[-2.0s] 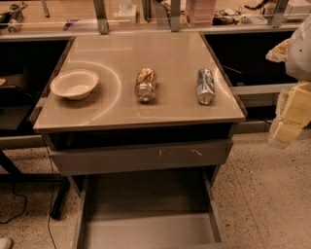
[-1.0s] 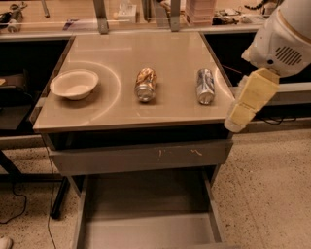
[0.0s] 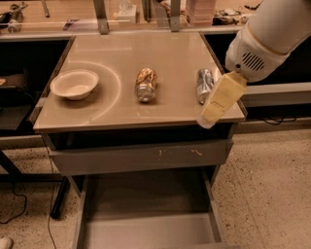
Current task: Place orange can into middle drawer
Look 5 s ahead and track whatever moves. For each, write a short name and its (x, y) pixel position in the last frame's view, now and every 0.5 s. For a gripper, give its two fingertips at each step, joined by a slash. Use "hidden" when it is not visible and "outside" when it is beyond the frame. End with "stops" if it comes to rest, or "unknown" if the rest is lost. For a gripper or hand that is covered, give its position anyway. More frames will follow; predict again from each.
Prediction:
robot gripper: (204, 125)/(229, 65) (179, 119)/(208, 69) (168, 114)/(199, 67) (151, 107)/(191, 67) (140, 93)/(184, 61) (134, 82)/(181, 58) (126, 79)/(178, 62) (124, 79)/(176, 64) (121, 80)/(173, 65) (119, 84)/(171, 68) (119, 89)/(170, 72)

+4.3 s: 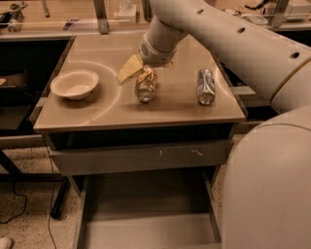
orange can: (146, 85) (146, 85) (146, 85) (147, 85) (148, 85) (147, 85) (147, 85) (150, 91) (153, 100) (155, 108) (155, 117)
robot gripper: (119, 83)/(171, 67) (119, 87)/(171, 71) (119, 92)/(170, 75) (122, 96)/(167, 79) (131, 96)/(162, 83) (134, 95)/(160, 83) (135, 94)/(159, 83) (138, 99)/(162, 88) (140, 108)/(165, 97) (141, 116)/(168, 104) (140, 126)/(168, 113)

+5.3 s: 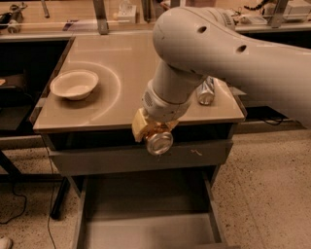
orange can: (155, 133) (154, 148) (153, 166) (151, 186) (150, 205) (151, 210) (155, 214) (155, 217) (153, 219) (151, 217) (152, 215)
robot gripper: (138, 141)/(169, 130) (135, 155)/(169, 145) (134, 172)/(169, 164) (134, 190)/(167, 184) (133, 208)/(166, 205) (135, 212)/(166, 211) (140, 214)/(169, 216) (141, 217)/(168, 219) (140, 218)/(166, 221) (139, 216)/(164, 220) (141, 213)/(164, 219)

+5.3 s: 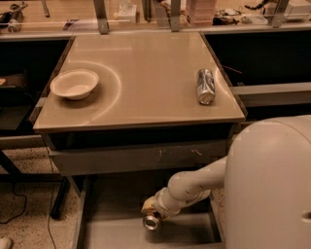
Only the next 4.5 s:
robot gripper: (142, 212)/(164, 219) (144, 211)/(164, 219) (144, 211)/(165, 219) (144, 211)/(165, 218) (144, 210)/(166, 219) (142, 207)/(169, 222) (135, 199)/(176, 226) (138, 196)/(181, 223) (145, 188)/(191, 219) (160, 192)/(207, 225)

